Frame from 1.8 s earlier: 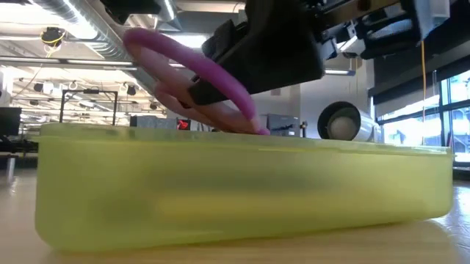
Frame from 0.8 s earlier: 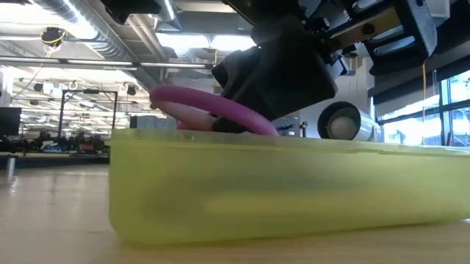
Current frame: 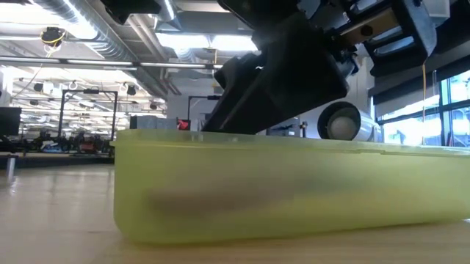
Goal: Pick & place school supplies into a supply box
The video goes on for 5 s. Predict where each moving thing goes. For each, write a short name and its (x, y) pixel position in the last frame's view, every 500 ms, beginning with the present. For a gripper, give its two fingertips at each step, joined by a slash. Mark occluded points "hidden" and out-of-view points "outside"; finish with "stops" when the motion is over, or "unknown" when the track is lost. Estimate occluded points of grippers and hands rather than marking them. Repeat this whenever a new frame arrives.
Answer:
purple-handled scissors: (246, 193) (246, 193) (246, 193) (246, 193) (246, 193) (246, 193) (248, 193) (235, 189) (226, 187) stops
translucent green supply box: (292, 184) (292, 184) (292, 184) (292, 184) (292, 184) (292, 184) (295, 184) (291, 182) (287, 181) (284, 180) (283, 175)
robot's left gripper: (160, 8)/outside (137, 25)/(128, 3) (116, 73)/(107, 50) (115, 95)/(101, 75) (117, 121)/(121, 93) (124, 182)/(125, 174) (144, 187)/(143, 186) (161, 184)/(157, 190) (176, 180)/(170, 185) (181, 166)/(176, 171) (185, 162)/(181, 166)
robot's right gripper: (231, 115)/(210, 121) (260, 1)/(237, 39) (324, 9)/(306, 36) (346, 72)/(338, 89) (347, 103)/(340, 108) (349, 128)/(331, 134) (341, 137)/(326, 140) (331, 169)/(319, 170) (318, 166)/(306, 167) (315, 157)/(301, 156) (303, 145)/(290, 145)

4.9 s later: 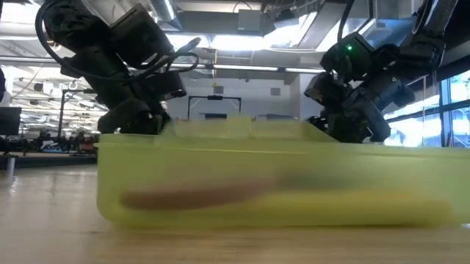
purple-handled scissors: (224, 189) (221, 189) (215, 189) (209, 191) (208, 191) (208, 191) (208, 191) (205, 191) (202, 191) (197, 187) (200, 186)
translucent green supply box: (283, 177) (279, 166) (273, 155) (269, 145) (269, 138) (271, 131) (273, 125) (273, 144) (273, 164) (275, 169) (278, 168)
robot's left gripper: (184, 163)/(179, 169) (192, 135)/(190, 137) (196, 115)/(195, 112) (200, 91)/(194, 78) (206, 61)/(195, 37) (193, 65)/(173, 28) (172, 89)/(150, 48) (217, 68)/(202, 21) (222, 128)/(205, 94) (209, 149)/(195, 136) (216, 119)/(203, 92)
robot's right gripper: (306, 148)/(293, 148) (301, 140)/(289, 140) (313, 82)/(293, 93) (321, 69)/(299, 86) (321, 51)/(297, 73) (330, 48)/(303, 71) (335, 40)/(305, 67) (365, 5)/(321, 42) outside/(312, 33) (322, 84)/(296, 114) (323, 82)/(297, 109)

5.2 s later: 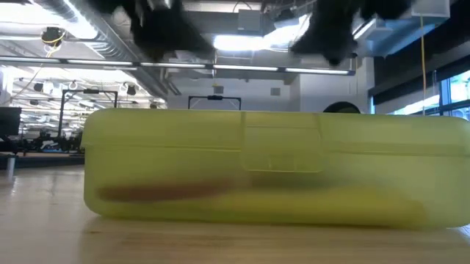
robot's left gripper: (216, 66)/(202, 20) outside (195, 26)/outside (163, 57)/(163, 38) (143, 65)/(140, 47) (134, 70)/(131, 53) stops
robot's right gripper: (322, 1)/(295, 51) outside outside/(360, 5) outside/(373, 33) (399, 2)/(373, 34) (408, 1)/(381, 32) (395, 16)/(372, 42) (383, 40)/(367, 59) stops

